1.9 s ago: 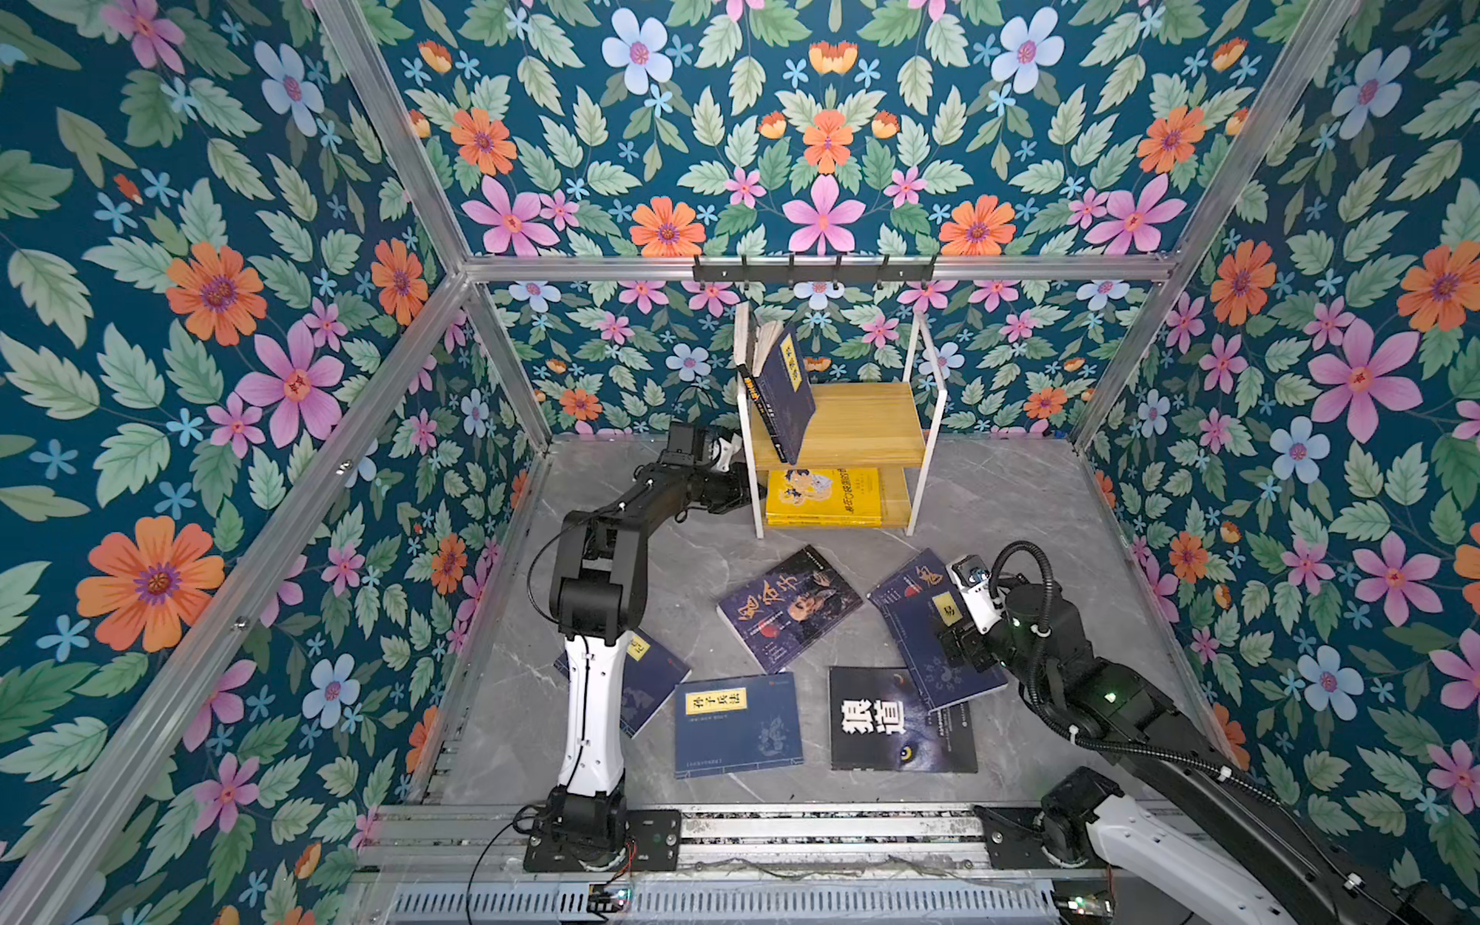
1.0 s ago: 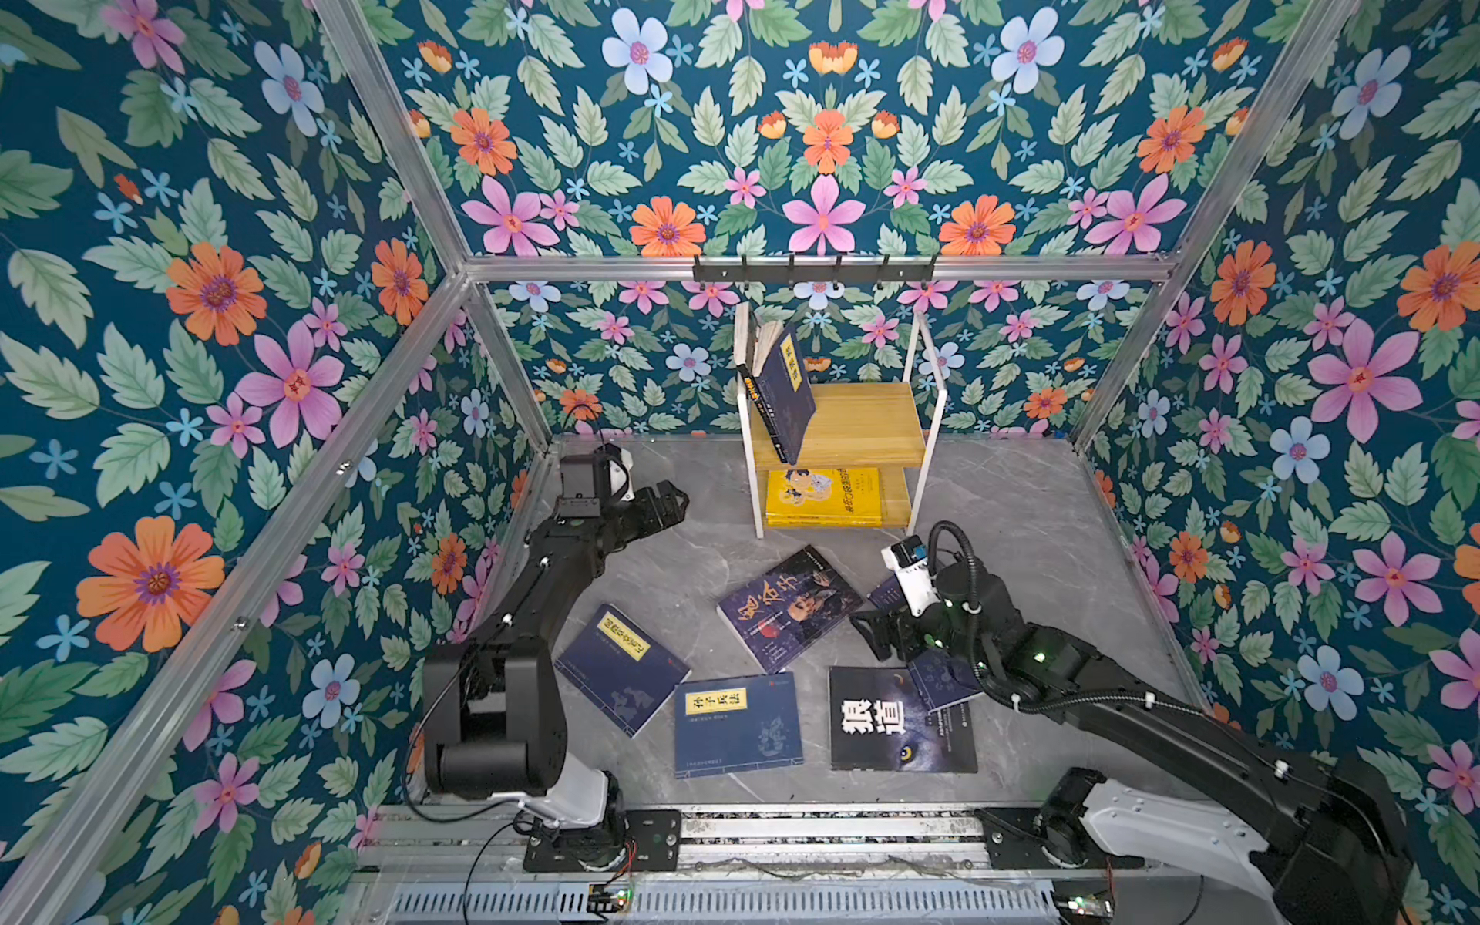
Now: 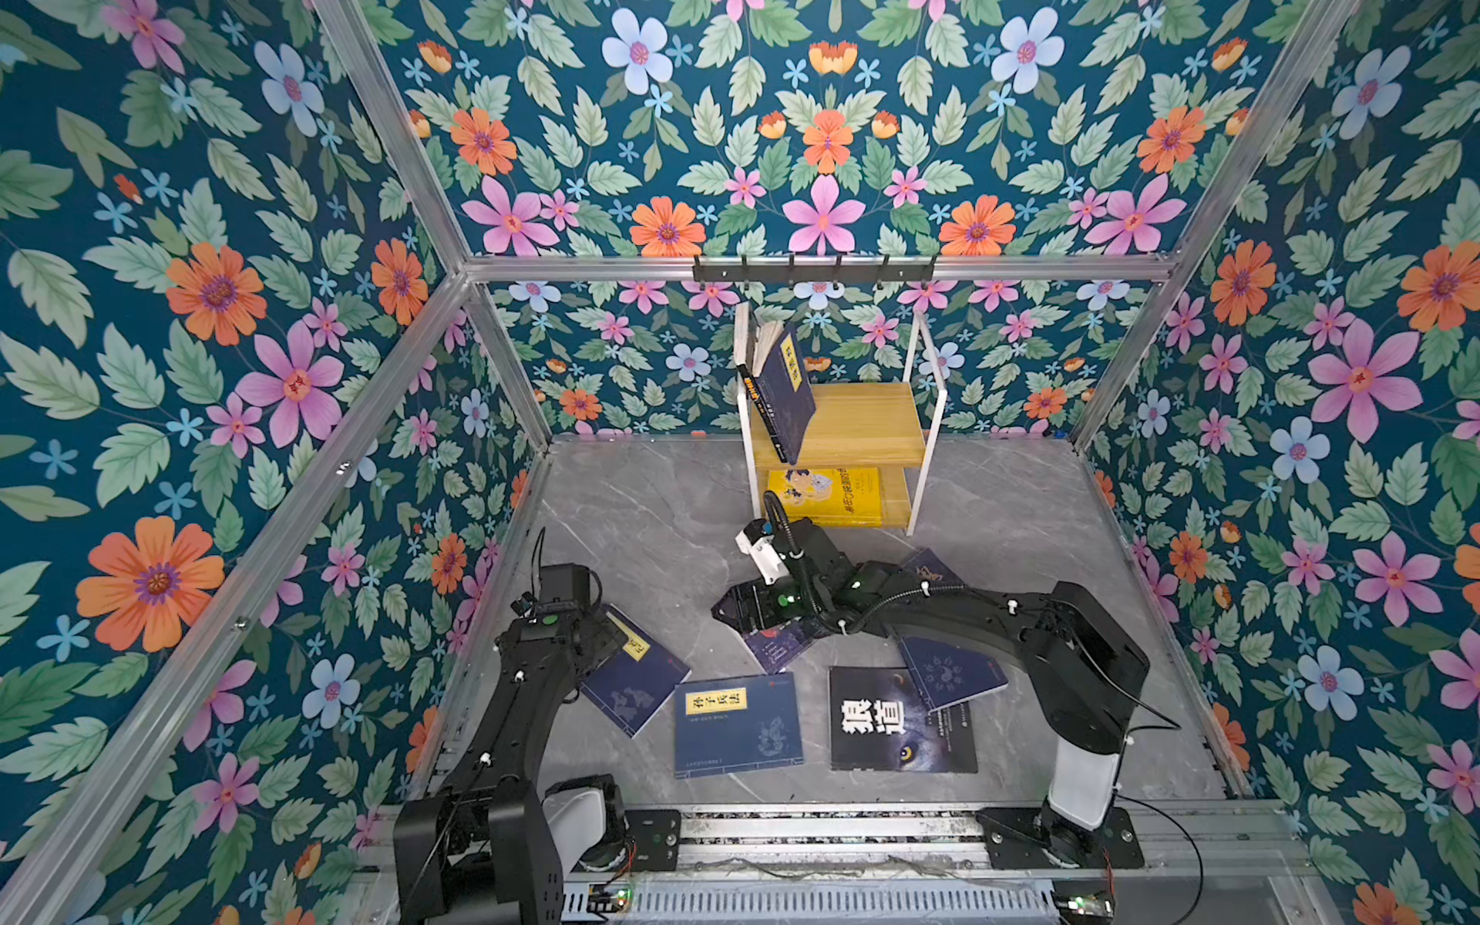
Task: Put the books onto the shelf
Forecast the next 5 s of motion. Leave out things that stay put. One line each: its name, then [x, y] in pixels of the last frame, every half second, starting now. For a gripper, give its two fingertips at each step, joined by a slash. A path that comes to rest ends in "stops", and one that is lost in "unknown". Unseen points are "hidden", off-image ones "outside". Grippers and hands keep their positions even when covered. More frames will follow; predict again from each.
navy book with yellow label: [622, 668] [624, 668] [627, 666] [625, 667] [631, 660] [652, 639] [673, 619] [681, 606] [659, 593] [657, 565] [666, 527]
robot's left gripper: [556, 688]/[604, 645] [587, 693]/[632, 649] [602, 665]/[642, 623] [576, 692]/[617, 650] [597, 676]/[634, 636] [622, 653]/[651, 622] [636, 630]/[654, 605] [649, 618]/[665, 589] [657, 611]/[669, 588] [656, 573]/[669, 554] [665, 521]/[679, 508]
robot's right gripper: [716, 611]/[750, 599] [686, 618]/[717, 612] [668, 620]/[696, 617] [662, 629]/[690, 628] [660, 635]/[687, 636] [656, 632]/[675, 632] [667, 626]/[686, 629] [682, 610]/[697, 619] [681, 602]/[694, 611] [706, 583]/[721, 594] [729, 548]/[749, 560]

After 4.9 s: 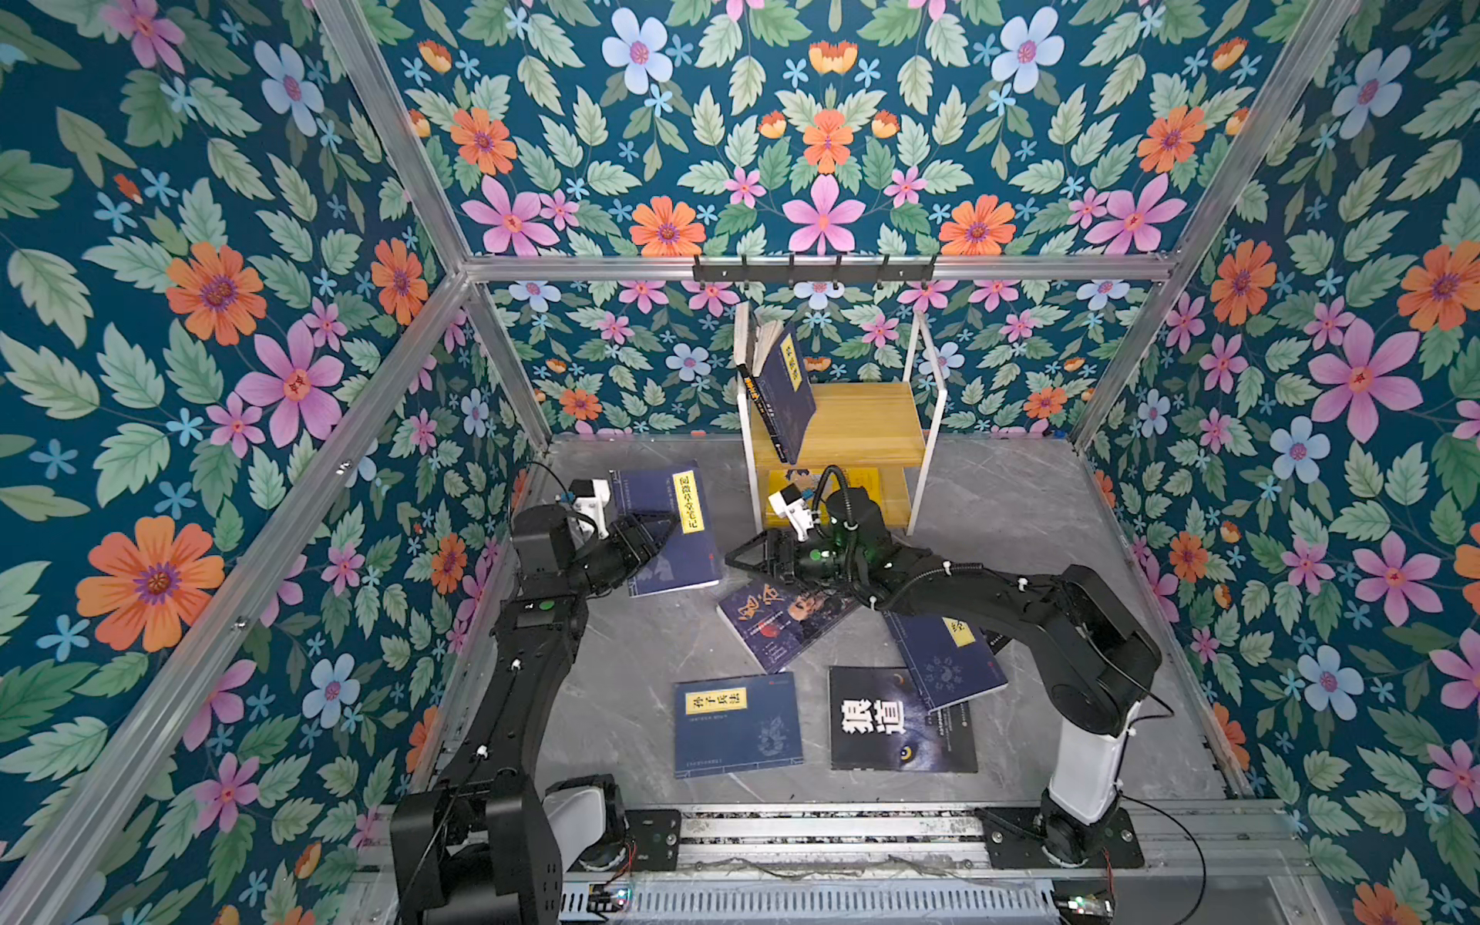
navy book with yellow label: [664, 532] [675, 506] [675, 504] [721, 539] [759, 569] [762, 582] [767, 584] [771, 568] [765, 560] stops
robot's left gripper: [663, 532]/[677, 518] [672, 508]/[686, 500] [673, 507]/[687, 499] [627, 440]/[672, 447] [679, 455]/[704, 501] [735, 529]/[741, 578] [751, 545]/[751, 548] [754, 529]/[756, 532] [745, 525]/[747, 527] [734, 525]/[736, 524] [731, 524]/[733, 522]
robot's right gripper: [728, 559]/[748, 572] [710, 506]/[726, 512] [709, 503]/[709, 504] [758, 530]/[759, 529] [785, 568]/[786, 565] [781, 568]/[781, 564] [788, 572]/[788, 568] [805, 591]/[816, 552] [806, 603]/[828, 553] [771, 620]/[793, 573] [764, 595]/[779, 569]

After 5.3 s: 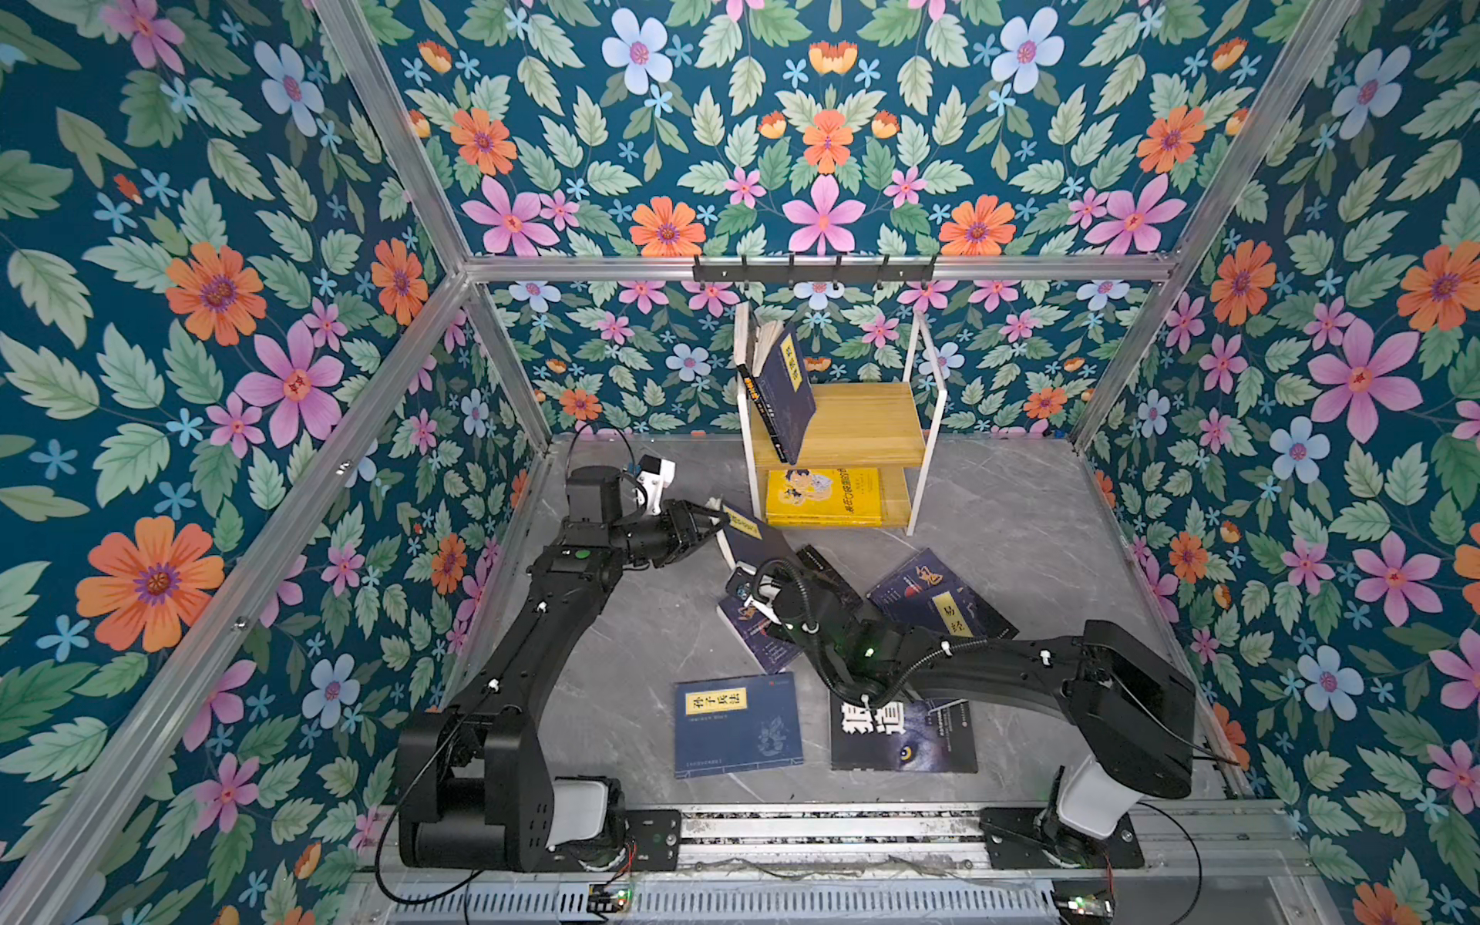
navy book with yellow label: [754, 553] [783, 551] [815, 539] [852, 475] [860, 421] [831, 393] [812, 391] [803, 394] stops
robot's left gripper: [719, 524]/[727, 516] [683, 520]/[703, 506] [650, 531]/[689, 517] [639, 535]/[683, 523] stops
robot's right gripper: [778, 575]/[780, 571] [809, 585]/[812, 581] [844, 572]/[847, 569] [872, 517]/[876, 515] [878, 445]/[882, 444] [840, 426]/[844, 425] [819, 420]/[823, 419] [804, 422]/[809, 421] [790, 440]/[805, 435] [772, 447]/[793, 433] [789, 460]/[824, 432]

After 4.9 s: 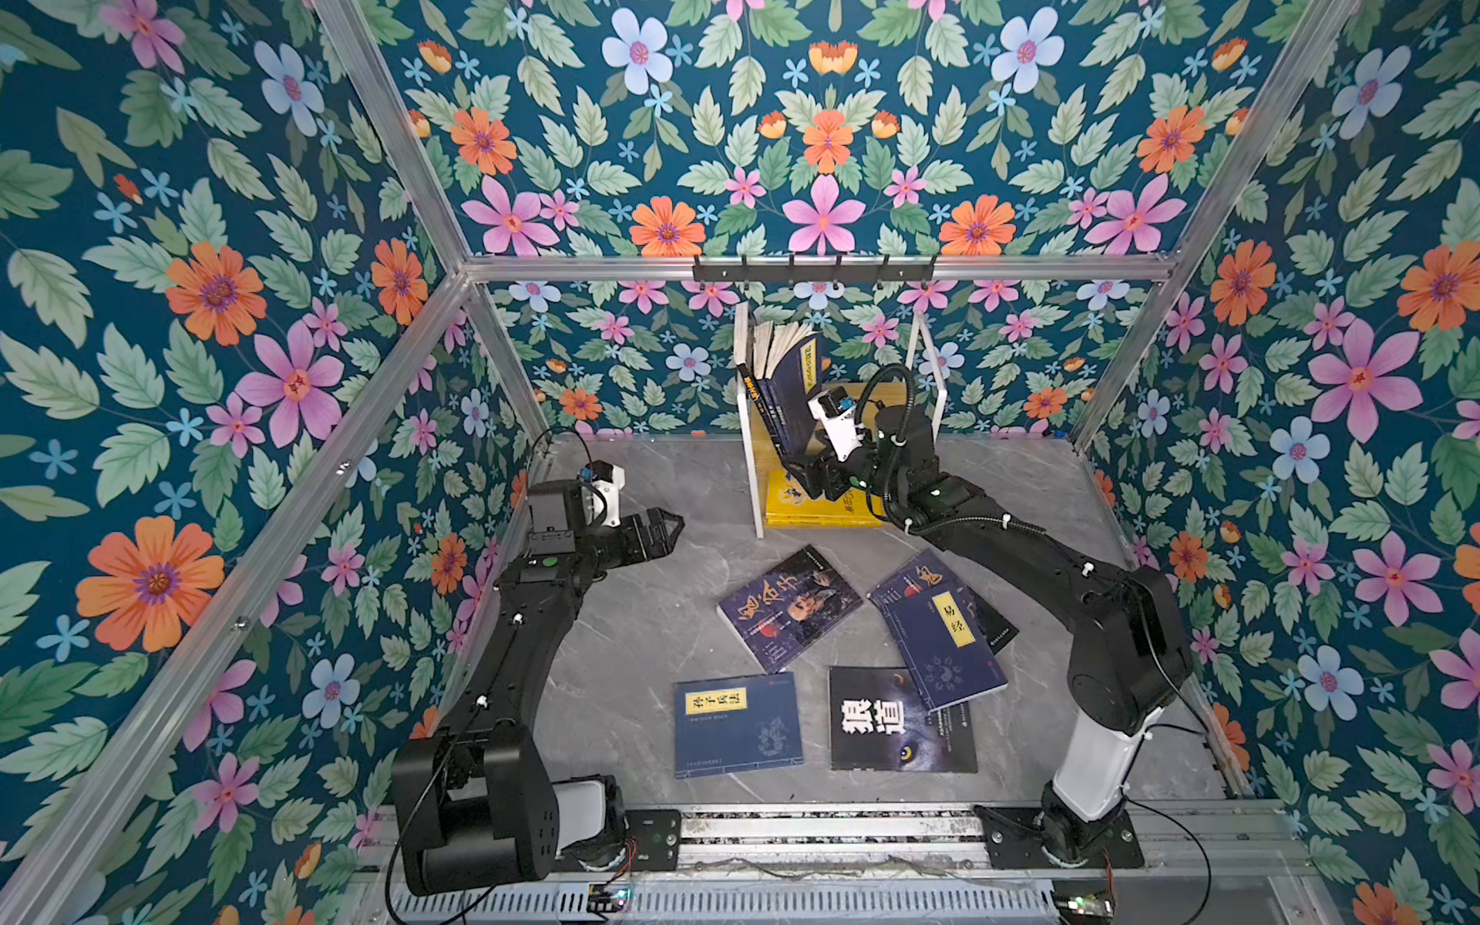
robot's left gripper: [635, 532]/[681, 521] [634, 532]/[680, 521] [633, 532]/[678, 521] [630, 532]/[676, 521] [629, 533]/[675, 521] [629, 532]/[675, 521] [628, 533]/[675, 521] [628, 533]/[675, 522] [627, 530]/[674, 520] [643, 520]/[686, 524] [664, 559]/[701, 583]
robot's right gripper: [784, 459]/[815, 435] [784, 458]/[811, 426] [785, 466]/[804, 437] [787, 462]/[802, 438] [789, 460]/[802, 440] [791, 458]/[802, 441] [792, 456]/[801, 441] [793, 462]/[806, 441] [804, 481]/[822, 455] [773, 624]/[790, 579] [766, 740]/[767, 682]

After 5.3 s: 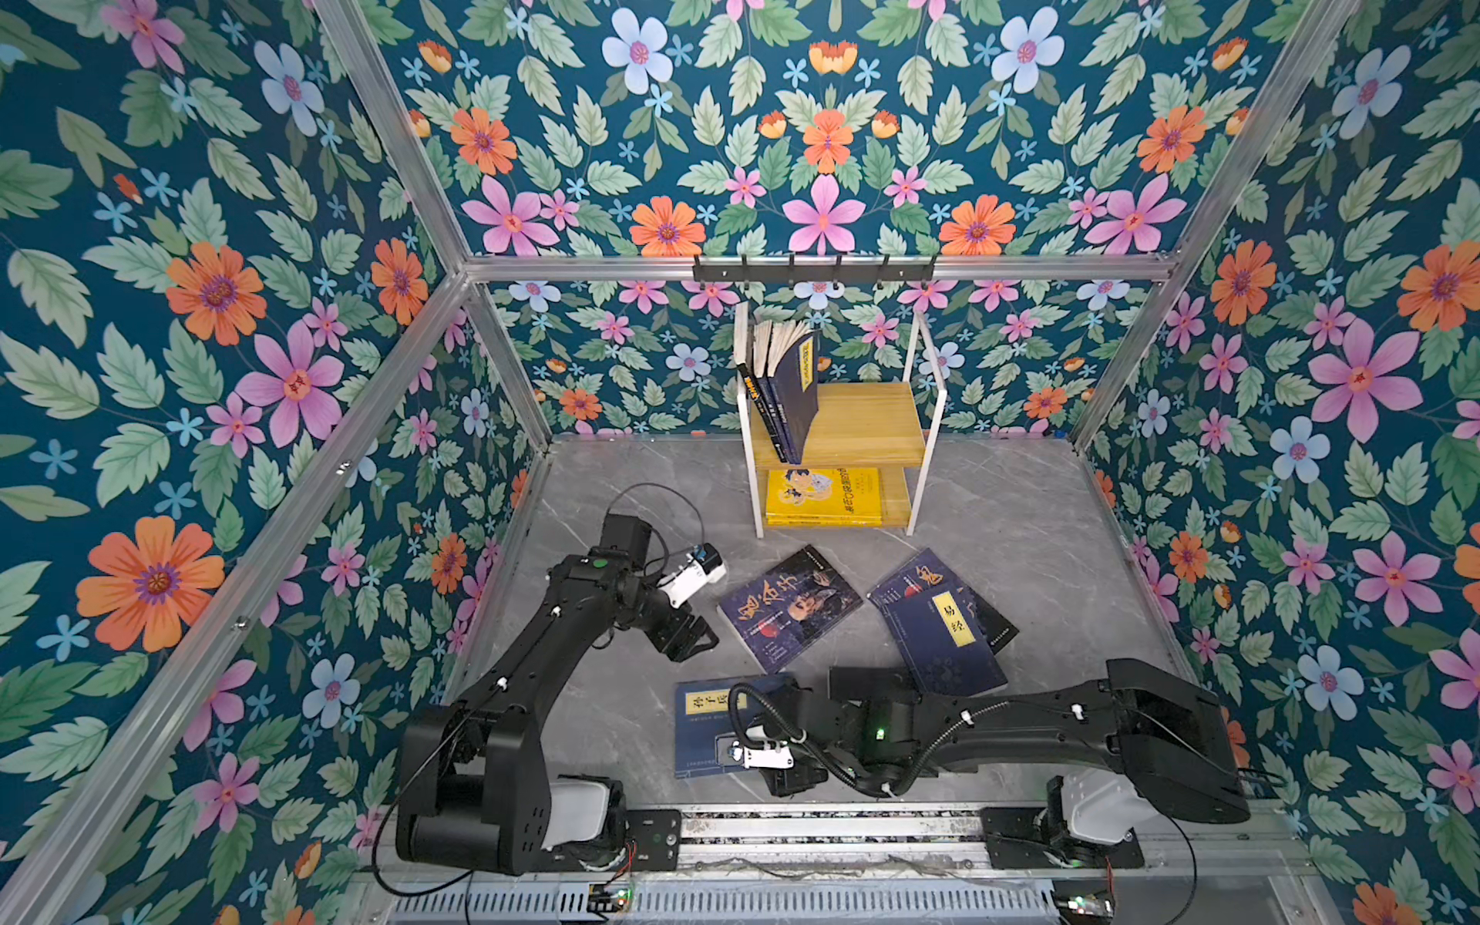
blue book with yellow label: [738, 724] [738, 724] [739, 724] [745, 722] [761, 710] [765, 711] [771, 694] [794, 630] [842, 541] [880, 466] [865, 413]
robot's left gripper: [692, 614]/[716, 644] [692, 667]/[703, 688] [696, 687]/[698, 690] [700, 693]/[701, 693] [706, 688]/[706, 688] [682, 659]/[695, 680] [636, 584]/[681, 613] [630, 571]/[680, 586] [626, 569]/[678, 579] stops
robot's right gripper: [764, 768]/[760, 710] [767, 781]/[761, 726] [758, 784]/[753, 730] [755, 756]/[749, 716] [752, 722]/[750, 708] [756, 711]/[755, 706] [768, 695]/[768, 690] [791, 641]/[793, 635] [860, 554]/[865, 550] [886, 479]/[892, 477] [871, 412]/[876, 412]

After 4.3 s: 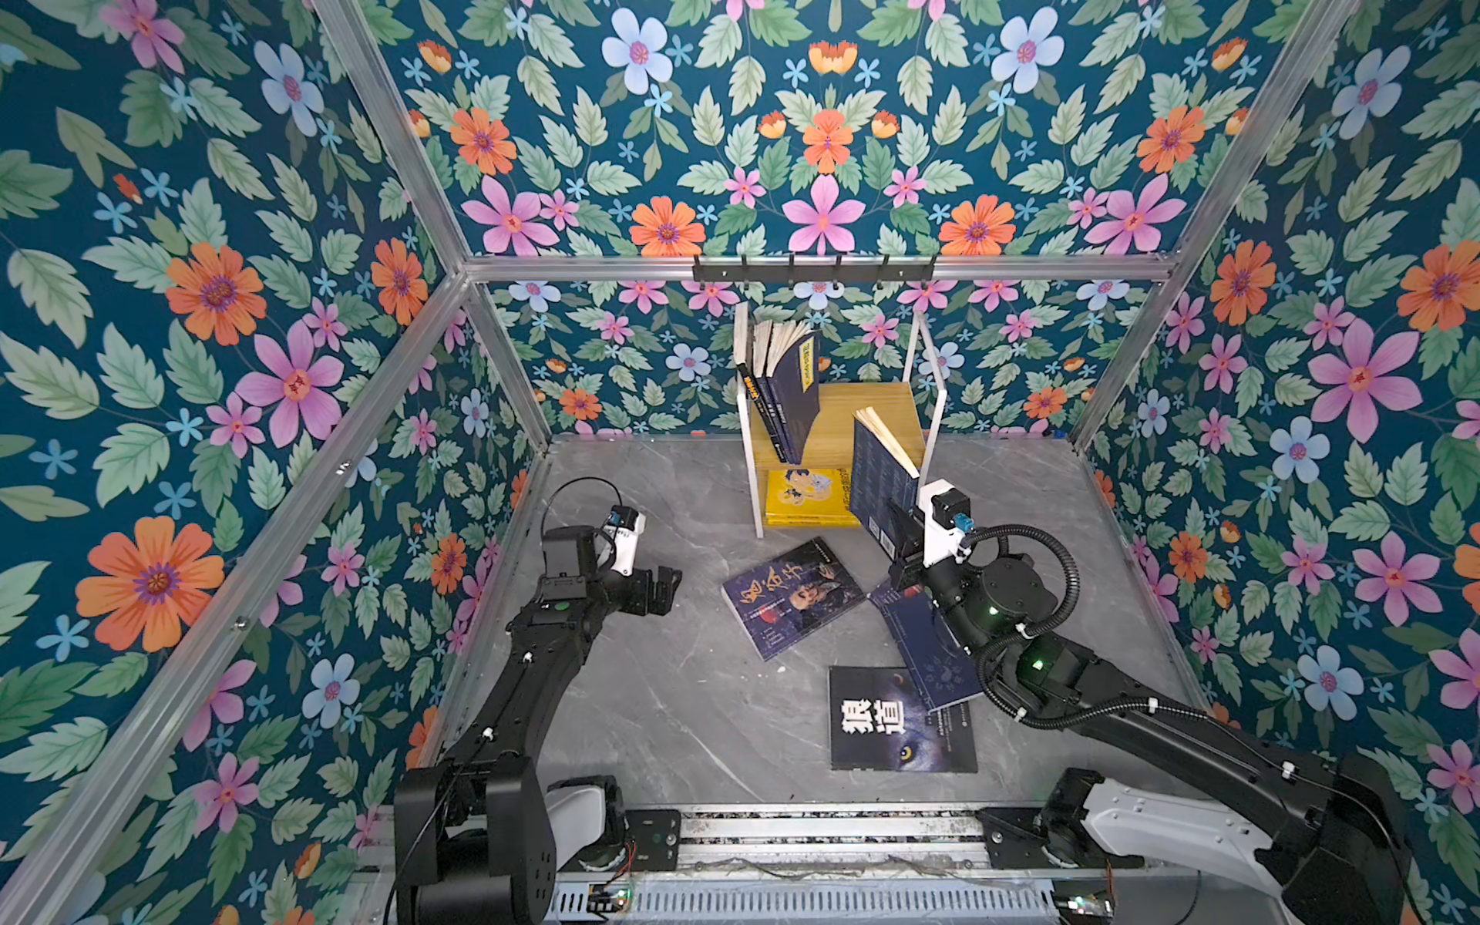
blue book with yellow label: [886, 483] [870, 431] [851, 388] [816, 388] [802, 393] [805, 394] [807, 395] [807, 395] [807, 395] [802, 393] [793, 393]
robot's right gripper: [887, 502]/[892, 500] [876, 427]/[881, 426] [847, 402]/[852, 402] [820, 399]/[825, 397] [802, 413]/[812, 408] [793, 427]/[808, 416] [811, 437]/[826, 427] [839, 436]/[850, 433] [837, 424]/[848, 422] [819, 412]/[830, 410] [813, 412]/[823, 411]

